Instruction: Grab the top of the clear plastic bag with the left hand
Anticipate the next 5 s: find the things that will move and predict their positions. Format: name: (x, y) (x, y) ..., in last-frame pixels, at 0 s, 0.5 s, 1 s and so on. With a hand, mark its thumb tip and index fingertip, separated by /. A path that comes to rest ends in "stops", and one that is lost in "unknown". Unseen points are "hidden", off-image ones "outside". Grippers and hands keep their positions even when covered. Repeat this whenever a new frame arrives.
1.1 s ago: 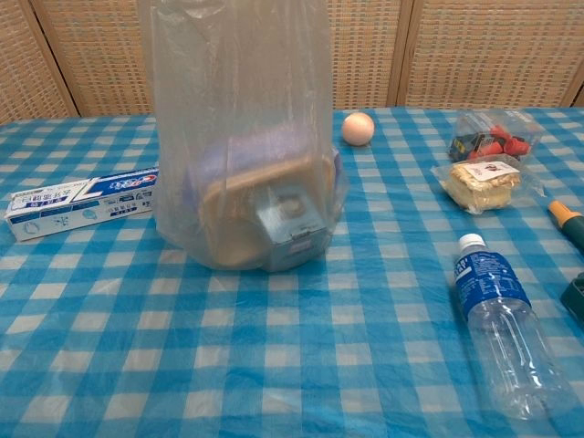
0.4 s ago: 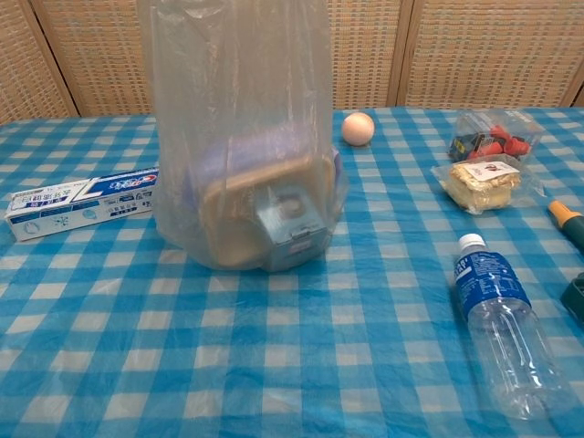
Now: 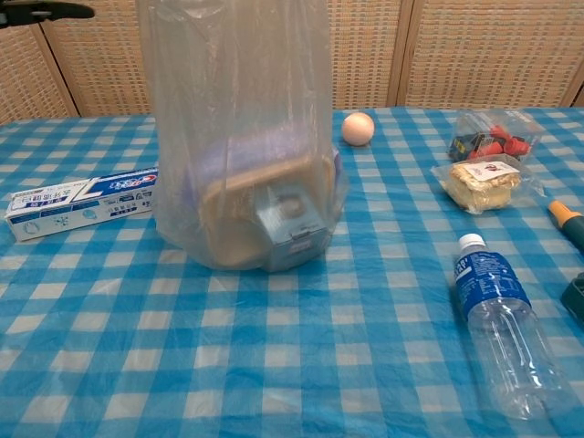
clear plastic bag: (245, 133) (243, 133) (246, 134) (251, 138) (264, 141) (269, 138) (275, 135) (284, 133) (276, 143) (267, 143) (255, 137)
left robot hand: (47, 15)/(94, 12) (128, 12)/(178, 14) (165, 3)/(213, 4) (222, 5)/(269, 9) outside outside outside outside (336, 13)/(391, 7) (308, 5)/(358, 1) outside

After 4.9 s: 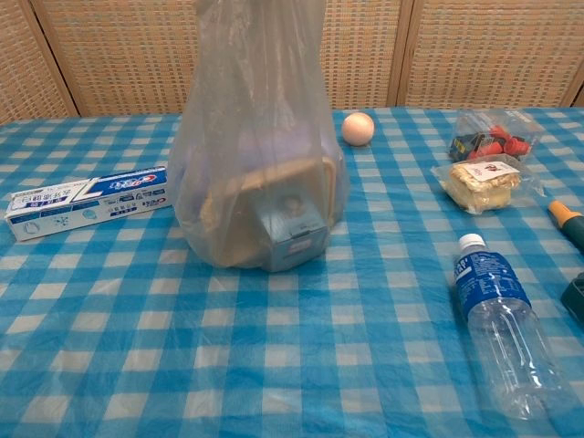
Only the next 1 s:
clear plastic bag: (258, 138) (241, 131) (216, 112)
small light blue box: (290, 224) (277, 215) (188, 188)
beige rectangular container: (266, 208) (255, 204) (192, 172)
purple package: (261, 170) (258, 163) (251, 158)

